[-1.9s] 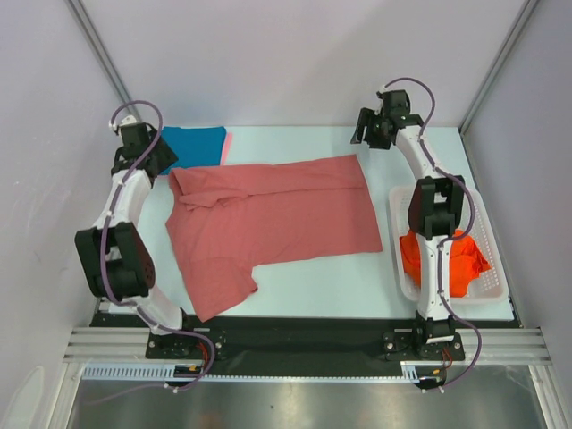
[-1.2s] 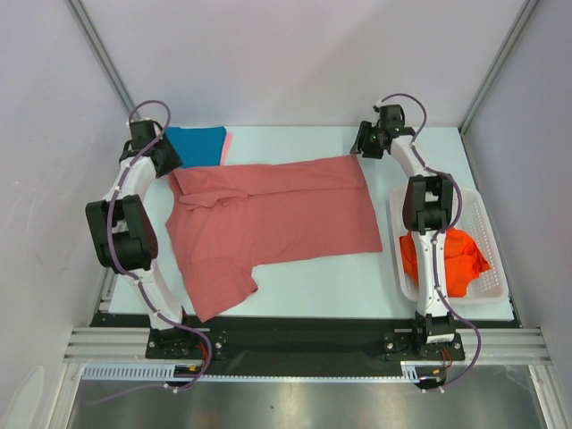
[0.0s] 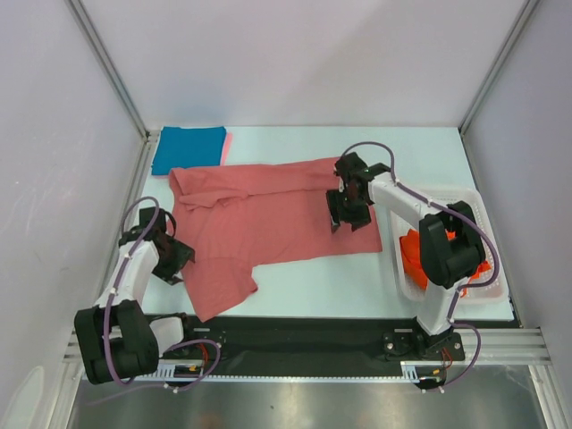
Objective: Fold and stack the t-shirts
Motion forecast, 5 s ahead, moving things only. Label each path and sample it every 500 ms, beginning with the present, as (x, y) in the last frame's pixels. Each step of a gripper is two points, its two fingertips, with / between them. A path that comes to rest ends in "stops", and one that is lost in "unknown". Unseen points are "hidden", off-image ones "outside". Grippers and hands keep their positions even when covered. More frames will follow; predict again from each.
robot's left gripper: (181, 279)/(191, 262) (188, 284)/(195, 271) (190, 282)/(190, 282) (191, 290)/(191, 290) (191, 296)/(191, 296) (155, 251)/(165, 231) (155, 189)/(169, 174) (168, 191)/(178, 179) (167, 190)/(177, 178) (172, 191)/(178, 181) (174, 189)/(176, 186)
robot's right gripper: (334, 230)/(352, 229) (337, 235)/(350, 233) (341, 242)/(348, 242) (343, 248)/(350, 248) (347, 260)/(354, 260) (323, 186)/(341, 187) (341, 152)/(359, 155) (346, 162)/(364, 166) (348, 161)/(365, 165) (344, 159)/(359, 163) (344, 159)/(357, 163)

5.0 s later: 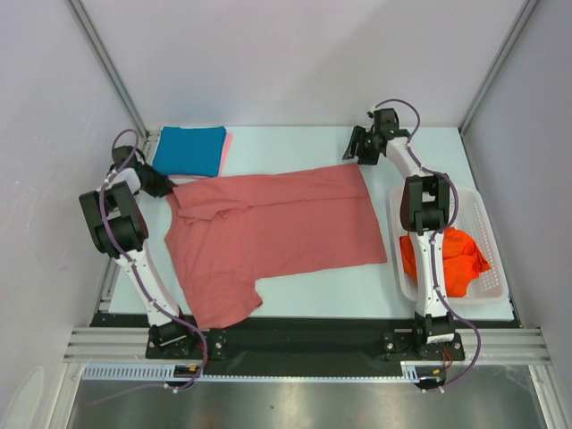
robot's left gripper: (174, 189)/(176, 186) (170, 188)/(174, 181) (171, 185)/(172, 183) (173, 184)/(173, 184) (172, 184)/(172, 184) (169, 189)/(173, 182) (150, 189)/(163, 174) (182, 199)/(189, 192) (186, 196)/(193, 189) stops
robot's right gripper: (343, 159)/(357, 163) (343, 158)/(357, 163) (348, 161)/(359, 165) (355, 164)/(357, 165) (359, 161)/(359, 161) (361, 160)/(361, 160) (357, 155)/(373, 160) (246, 184)/(247, 184) (235, 205)/(238, 205) (229, 216)/(234, 216) (225, 214)/(234, 213)

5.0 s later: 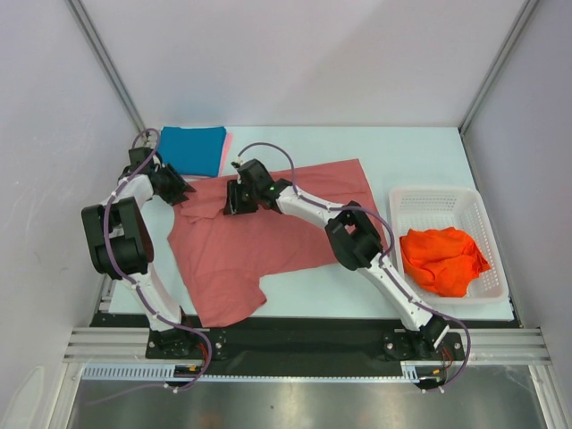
robot's left gripper: (189, 197)/(195, 191) (188, 199)/(194, 192) (188, 199)/(194, 192) (187, 201)/(194, 194) (180, 206)/(189, 197) (181, 227)/(190, 219) (183, 226)/(193, 218) (195, 226)/(200, 221) (196, 224)/(199, 221) (191, 248)/(202, 235) (198, 244)/(209, 232)
robot's right gripper: (225, 214)/(234, 213) (229, 212)/(232, 212) (233, 214)/(233, 214) (236, 217)/(236, 217) (246, 226)/(246, 226) (250, 226)/(250, 226) (251, 227)/(251, 227) (251, 226)/(251, 226) (254, 217)/(254, 217) (253, 220)/(261, 220) (252, 219)/(261, 219)

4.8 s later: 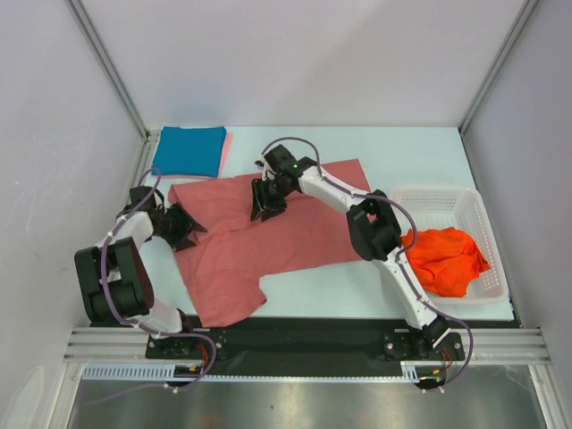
salmon-pink t-shirt: (268, 231) (268, 231) (268, 231) (268, 231) (268, 231) (268, 231) (268, 231) (268, 231) (268, 231) (268, 231) (274, 221)
robot's left gripper: (195, 243)/(206, 231) (200, 243)/(208, 233) (203, 235)/(205, 233) (195, 247)/(206, 232) (205, 229)/(210, 223) (203, 240)/(209, 234) (201, 238)/(208, 231) (186, 248)/(200, 235) (182, 253)/(196, 240) (173, 259)/(188, 244) (179, 258)/(191, 246)
robot's right gripper: (253, 220)/(262, 220) (254, 222)/(261, 222) (255, 222)/(255, 222) (259, 218)/(262, 219) (258, 212)/(260, 212) (255, 221)/(255, 221) (255, 223)/(255, 223) (263, 223)/(271, 223) (265, 305)/(282, 298) (254, 303)/(261, 302) (242, 247)/(244, 248)

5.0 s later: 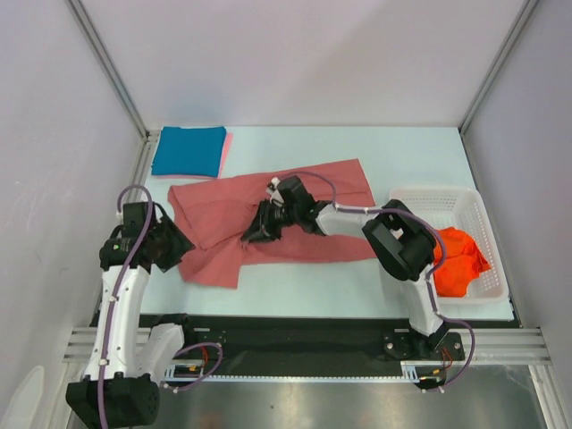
robot's left gripper: (181, 259)/(193, 247) (223, 280)/(233, 273) (231, 283)/(244, 277) (231, 285)/(242, 280) (236, 281)/(236, 281) (229, 258)/(229, 258) (212, 250)/(212, 250) (213, 248)/(213, 248) (213, 248)/(213, 248) (211, 249)/(211, 249) (200, 243)/(200, 243)
robot's right gripper: (241, 240)/(244, 243) (268, 236)/(283, 240) (326, 237)/(341, 239) (338, 234)/(353, 236) (358, 239)/(370, 240) (374, 244)/(376, 243) (379, 247)/(382, 246) (381, 252)/(388, 251) (381, 252)/(389, 252) (382, 252)/(382, 252) (381, 236)/(381, 236)

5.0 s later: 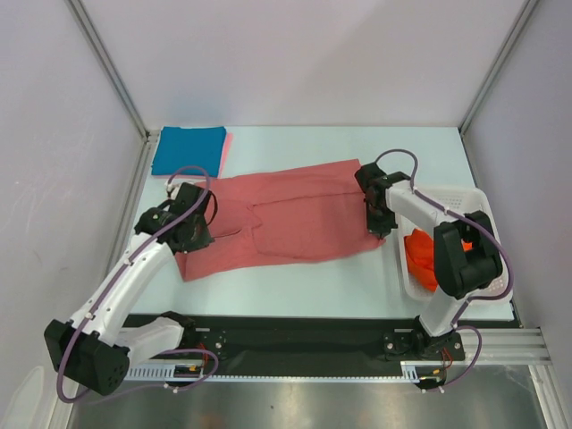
salmon-pink t-shirt: (275, 218) (275, 211) (272, 208) (271, 206) stops
robot's left gripper: (201, 243)/(201, 243) (193, 213)/(193, 213) (189, 189)/(189, 189) (185, 180)/(185, 180) (187, 179)/(187, 179) (192, 175)/(192, 175) (192, 171)/(192, 171) (193, 170)/(193, 170) (192, 166)/(192, 165) (162, 170)/(190, 161) (189, 231)/(201, 225)
robot's right gripper: (381, 237)/(381, 237) (380, 227)/(380, 227) (374, 212)/(374, 212) (369, 203)/(369, 203) (372, 202)/(372, 202) (369, 196)/(369, 196) (370, 196)/(370, 196) (368, 191)/(368, 191) (368, 192)/(368, 192) (366, 189)/(385, 191) (356, 211)/(373, 214)

